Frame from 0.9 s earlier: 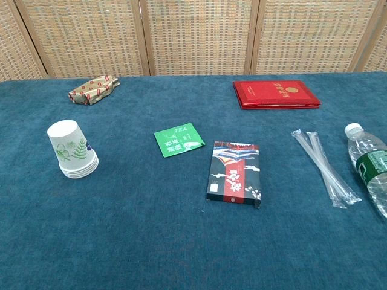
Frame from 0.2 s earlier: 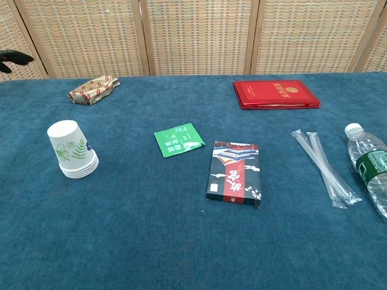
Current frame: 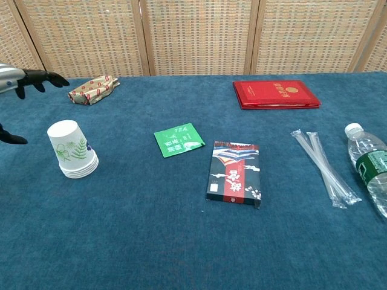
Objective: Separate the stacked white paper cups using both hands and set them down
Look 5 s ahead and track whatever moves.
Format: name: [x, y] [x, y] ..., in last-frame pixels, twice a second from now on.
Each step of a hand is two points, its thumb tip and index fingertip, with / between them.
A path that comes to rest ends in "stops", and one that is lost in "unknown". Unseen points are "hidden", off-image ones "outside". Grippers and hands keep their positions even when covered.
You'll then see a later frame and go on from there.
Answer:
stack of white paper cups: [73, 149] [73, 149] [73, 149] [89, 115] [148, 82] [216, 71] [239, 75] [243, 82] [243, 82] [244, 84] [242, 91]
single white paper cup with leaf print: [74, 153] [74, 153] [76, 153] [94, 119] [154, 84] [223, 72] [247, 75] [252, 82] [252, 82] [254, 82] [252, 92]
left robot hand: [27, 142]/[69, 84] [48, 154]/[82, 117] [60, 155]/[79, 130] [78, 122]/[87, 95] [138, 87]/[138, 64] [206, 75]/[200, 61] [231, 79]/[223, 70] [235, 85]/[227, 77] [235, 88]/[227, 80] stops
right robot hand: outside outside outside outside outside [368, 74]/[341, 17] [307, 74]/[280, 28] [279, 79]/[259, 50] [272, 72]/[258, 54] [270, 69]/[268, 59] [273, 84]/[273, 75]

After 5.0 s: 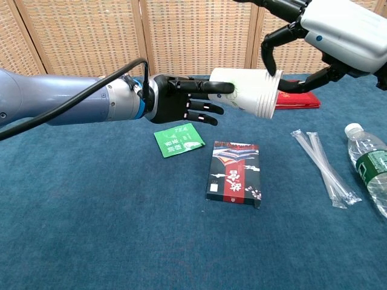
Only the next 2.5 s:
stack of white paper cups: [242, 91] [240, 90] [214, 82] [162, 71] [110, 87] [107, 110]
single white paper cup with leaf print: [252, 92] [254, 91] [279, 91] [314, 93] [327, 108] [324, 137]
clear plastic-wrapped straws: [325, 169] [325, 169] [325, 169] [325, 169] [326, 170] [336, 170]
left robot hand: [234, 88]/[227, 82] [231, 88]/[224, 82] [205, 82]/[199, 76] [154, 72]/[149, 59] [101, 90]/[104, 67] [79, 110]/[88, 67]
right robot hand: [273, 84]/[273, 75] [276, 84]/[276, 76] [305, 83]/[304, 74] [343, 81]/[340, 73] [350, 93]/[345, 89] [339, 108]/[288, 80]

